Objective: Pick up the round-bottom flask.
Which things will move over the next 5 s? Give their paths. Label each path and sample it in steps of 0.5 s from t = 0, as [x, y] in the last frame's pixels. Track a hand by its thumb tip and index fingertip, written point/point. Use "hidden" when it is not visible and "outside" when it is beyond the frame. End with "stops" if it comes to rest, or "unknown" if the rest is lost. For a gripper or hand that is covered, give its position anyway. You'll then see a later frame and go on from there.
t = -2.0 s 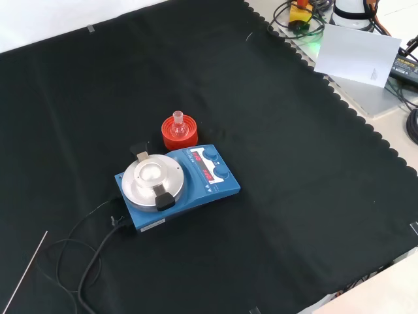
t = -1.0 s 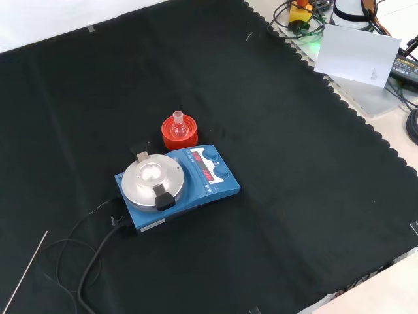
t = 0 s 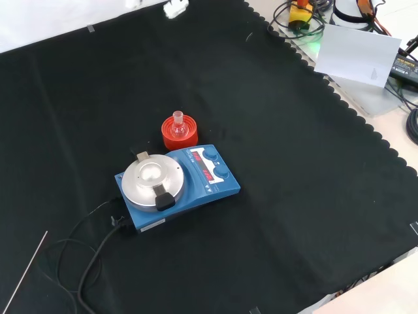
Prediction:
white five-fingered robot hand: [168, 14]/[134, 6] [161, 34]/[129, 28] [153, 53]/[123, 50] [150, 67]/[122, 67] [152, 73]/[126, 75] [158, 77]/[132, 80] [167, 82]/[142, 86] [175, 86]/[150, 91] [183, 89]/[157, 94] [191, 92]/[164, 98] [186, 97]/[157, 104]

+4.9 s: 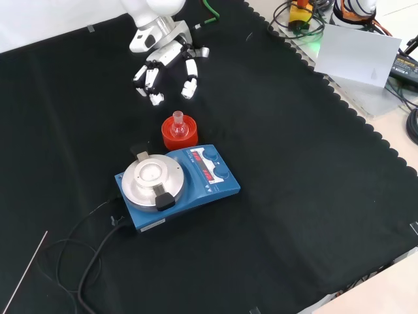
white five-fingered robot hand: [186, 96]/[158, 101] [187, 103]/[155, 112] [190, 107]/[155, 117] [195, 110]/[158, 121] [197, 113]/[161, 124] [202, 116]/[164, 126] [204, 120]/[165, 127] [200, 119]/[168, 124] [200, 120]/[180, 122] [196, 118]/[178, 120] [193, 115]/[176, 116]

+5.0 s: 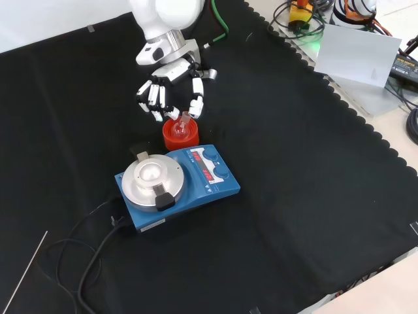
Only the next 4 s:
white five-fingered robot hand: [193, 115]/[176, 116] [200, 120]/[162, 124] [202, 122]/[165, 127] [200, 120]/[167, 124] [198, 118]/[168, 122] [195, 117]/[174, 121] [193, 117]/[177, 120] [193, 118]/[178, 121] [191, 116]/[175, 118]

